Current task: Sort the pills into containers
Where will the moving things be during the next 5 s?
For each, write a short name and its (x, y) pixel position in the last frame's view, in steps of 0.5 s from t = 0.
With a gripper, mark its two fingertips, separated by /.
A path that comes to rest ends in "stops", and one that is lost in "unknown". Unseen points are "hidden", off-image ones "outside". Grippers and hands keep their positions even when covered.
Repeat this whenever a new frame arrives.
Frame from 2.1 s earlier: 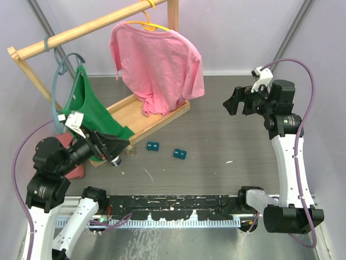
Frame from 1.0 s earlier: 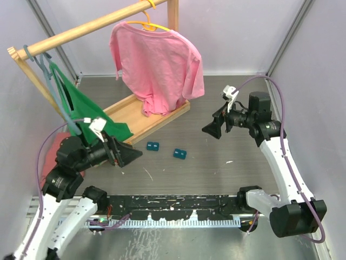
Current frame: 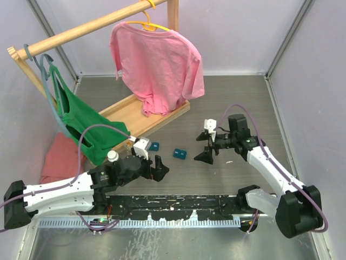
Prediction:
teal pill box: (180, 154) (180, 154) (180, 154) (180, 154) hidden hidden hidden hidden hidden hidden (169, 143)
robot's left gripper: (153, 161)/(169, 168) (147, 162)/(163, 165) (143, 162)/(158, 165) (143, 163)/(158, 165) (144, 163)/(159, 166) (162, 158)/(176, 157) (177, 146)/(188, 142) (172, 146)/(183, 143) (174, 144)/(178, 142) (171, 144)/(175, 144) (166, 147)/(170, 147)
robot's right gripper: (194, 158)/(196, 140) (180, 160)/(181, 145) (173, 157)/(177, 144) (175, 157)/(178, 147) (175, 156)/(177, 148) (176, 139)/(179, 135) (173, 139)/(177, 137) (173, 139)/(176, 137) (173, 139)/(176, 136) (173, 139)/(175, 137) (173, 142)/(175, 139)

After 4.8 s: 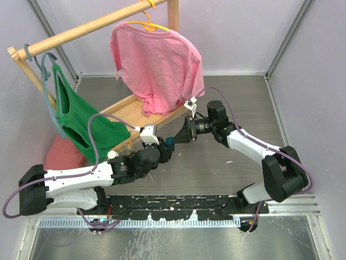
teal pill box: (169, 143) (169, 144) (171, 146) (171, 149) (170, 150) (170, 150) (170, 150) (178, 158) (187, 169) stops
robot's left gripper: (168, 146)/(172, 146) (163, 148)/(167, 148) (169, 150)/(173, 151) (166, 154)/(169, 154) (169, 153)/(171, 155) (169, 152)/(171, 154) (166, 152)/(172, 156) (152, 158)/(164, 164) (149, 163)/(160, 170) (150, 166)/(160, 172) (162, 169)/(169, 172)
robot's right gripper: (172, 141)/(174, 139) (177, 140)/(181, 136) (176, 143)/(178, 140) (183, 140)/(184, 132) (182, 144)/(180, 138) (179, 145)/(178, 143) (179, 145)/(179, 145) (178, 141)/(178, 140) (190, 166)/(190, 165) (183, 161)/(182, 156) (191, 163)/(190, 154)

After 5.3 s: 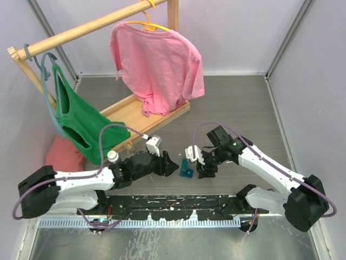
teal pill box: (186, 171) (186, 171) (186, 171) (187, 166) (187, 162) (187, 159) stops
robot's left gripper: (170, 162)/(178, 164) (180, 157)/(185, 158) (184, 160)/(187, 161) (185, 159)/(186, 159) (183, 154)/(183, 155) (184, 150)/(185, 150) (184, 148)/(184, 149) (184, 148)/(184, 149) (184, 148)/(184, 149) (179, 148)/(183, 150) (178, 148)/(183, 150)
robot's right gripper: (198, 177)/(196, 168) (200, 180)/(195, 171) (200, 182)/(195, 173) (199, 180)/(195, 172) (195, 170)/(194, 161) (192, 157)/(193, 155) (190, 158)/(190, 157) (190, 157)/(194, 152) (190, 159)/(193, 155) stops

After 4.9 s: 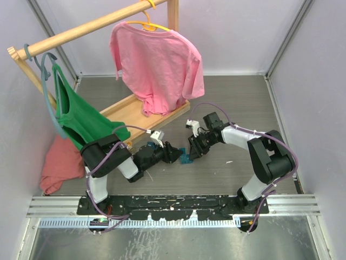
green tank top on blue hanger: (82, 119) (82, 119) (82, 119) (82, 119) (82, 119) (82, 119) (82, 119) (82, 119) (82, 115) (79, 112) (77, 110)
robot's left gripper: (177, 148)/(182, 150) (177, 148)/(183, 149) (177, 149)/(182, 149) (174, 151)/(180, 151) (173, 149)/(180, 149) (171, 146)/(179, 147) (155, 149)/(168, 153) (136, 152)/(154, 155) (120, 152)/(138, 154) (121, 145)/(134, 145) (122, 143)/(133, 144)
robot's right gripper: (189, 159)/(192, 156) (189, 159)/(192, 156) (189, 158)/(192, 156) (189, 159)/(192, 156) (188, 159)/(191, 156) (188, 159)/(192, 155) (188, 163)/(190, 160) (189, 159)/(189, 149) (188, 165)/(182, 146) stops

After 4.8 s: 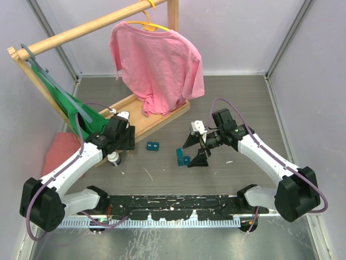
clear pill bottle with gold cap: (130, 149) (130, 149) (138, 152) (164, 166) (174, 161) (184, 155) (188, 153) (188, 153) (187, 155) (187, 158) (188, 159)
green tank top on blue hanger: (77, 110) (78, 110) (77, 112) (77, 114) (78, 116) (80, 117) stops
robot's left gripper: (122, 144)/(133, 144) (123, 142)/(133, 142) (130, 144)/(137, 143) (154, 158)/(158, 158) (170, 152)/(174, 152) (175, 149)/(179, 148) (177, 148)/(181, 146) (177, 148)/(181, 147) (168, 146)/(178, 151) (169, 151)/(176, 173) (182, 150)/(184, 170)
robot's right gripper: (187, 165)/(183, 148) (187, 166)/(183, 148) (188, 166)/(183, 149) (189, 166)/(183, 148) (188, 164)/(184, 145) (184, 166)/(182, 147) (182, 163)/(180, 149) (182, 162)/(180, 150) (184, 165)/(182, 154) (187, 168)/(183, 156) (187, 168)/(183, 157)

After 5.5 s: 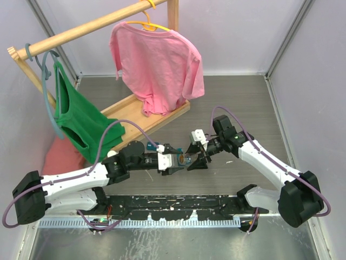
robot's left gripper: (183, 154)/(184, 168) (183, 156)/(184, 165) (181, 156)/(184, 162) (181, 155)/(185, 155) (171, 155)/(183, 161) (175, 151)/(181, 173) (184, 148)/(186, 165) (185, 152)/(186, 164) (186, 153)/(187, 163) (184, 153)/(186, 160) (181, 152)/(184, 153)
robot's right gripper: (187, 169)/(183, 157) (187, 169)/(184, 158) (186, 169)/(183, 158) (186, 167)/(183, 157) (186, 166)/(183, 155) (187, 167)/(184, 156) (188, 168)/(184, 156) (188, 168)/(184, 156) (188, 168)/(184, 156) (188, 168)/(185, 157) (186, 162)/(184, 151)

